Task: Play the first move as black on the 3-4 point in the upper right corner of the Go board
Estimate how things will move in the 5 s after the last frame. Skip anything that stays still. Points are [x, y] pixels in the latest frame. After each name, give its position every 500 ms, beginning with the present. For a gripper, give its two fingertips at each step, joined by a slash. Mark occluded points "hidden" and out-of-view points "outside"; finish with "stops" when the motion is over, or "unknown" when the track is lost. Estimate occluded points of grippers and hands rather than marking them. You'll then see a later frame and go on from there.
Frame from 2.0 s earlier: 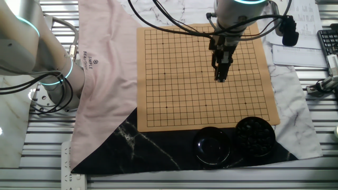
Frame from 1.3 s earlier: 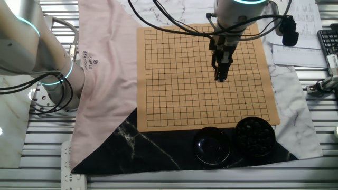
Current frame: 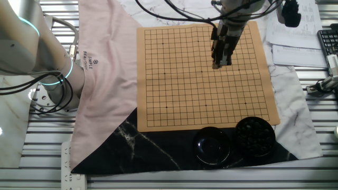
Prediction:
gripper: [215, 67]/[215, 68] [215, 67]/[215, 67] [215, 67]/[215, 67] [214, 68]/[214, 68] [215, 68]/[215, 68] [216, 76]/[216, 76] [226, 90]/[226, 90] [237, 95]/[237, 95] [242, 96]/[242, 96] stops

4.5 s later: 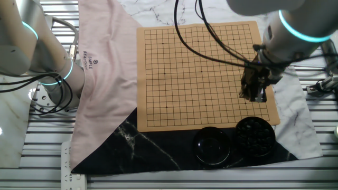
gripper: [242, 96]/[242, 96] [243, 95]/[243, 95] [242, 95]/[242, 95] [242, 95]/[242, 95] [243, 95]/[243, 95] [242, 95]/[242, 95] [245, 101]/[245, 101] [254, 114]/[254, 114] [254, 123]/[254, 123] [252, 124]/[252, 124] [251, 125]/[251, 125]

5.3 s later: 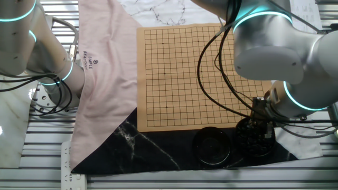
black Go stone: [247, 134] [247, 134] [247, 134] [247, 134] [247, 134] [247, 134] [247, 134] [250, 128] [254, 121] [256, 116] [256, 115]
gripper: [251, 125]/[251, 125] [252, 125]/[252, 125] [254, 127]/[254, 127] [253, 127]/[253, 128] [249, 126]/[250, 132] [246, 127]/[247, 133] [247, 128]/[247, 133] [248, 128]/[249, 129] [256, 121]/[256, 122] [256, 114]/[256, 115] [257, 114]/[257, 115]

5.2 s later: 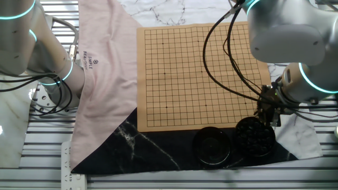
black Go stone: [256, 115] [256, 115] [254, 112] [244, 105] [227, 101] [233, 91] [239, 81] [243, 75] [243, 75] [243, 67] [242, 54]
gripper: [257, 114]/[257, 115] [257, 114]/[257, 115] [256, 112]/[256, 113] [241, 103]/[241, 104] [226, 100]/[226, 101] [233, 97]/[233, 98] [242, 81]/[242, 82] [244, 75]/[244, 76] [244, 75]/[244, 75] [244, 72]/[244, 73] [243, 53]/[243, 54]

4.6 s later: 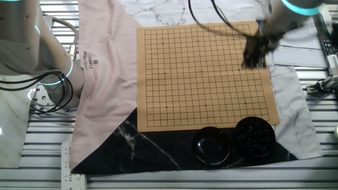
black Go stone: [243, 65] [242, 52] [241, 41] [240, 42] [240, 42] [237, 41] [233, 40] [230, 38] [234, 37] [234, 35] [232, 35]
gripper: [243, 67]/[244, 67] [242, 50]/[242, 51] [240, 41]/[240, 42] [240, 43]/[240, 44] [240, 43]/[240, 44] [240, 41]/[240, 41] [237, 34]/[237, 35] [230, 39]/[230, 40] [234, 38]/[234, 38] [234, 35]/[234, 36] [231, 35]/[231, 36]

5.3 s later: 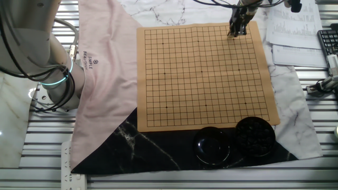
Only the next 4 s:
gripper: [230, 36]/[230, 37] [230, 36]/[230, 37] [229, 36]/[229, 36] [229, 36]/[229, 37] [227, 37]/[227, 38] [227, 38]/[228, 38] [228, 34]/[229, 42] [232, 30]/[233, 37] [236, 30]/[236, 30]

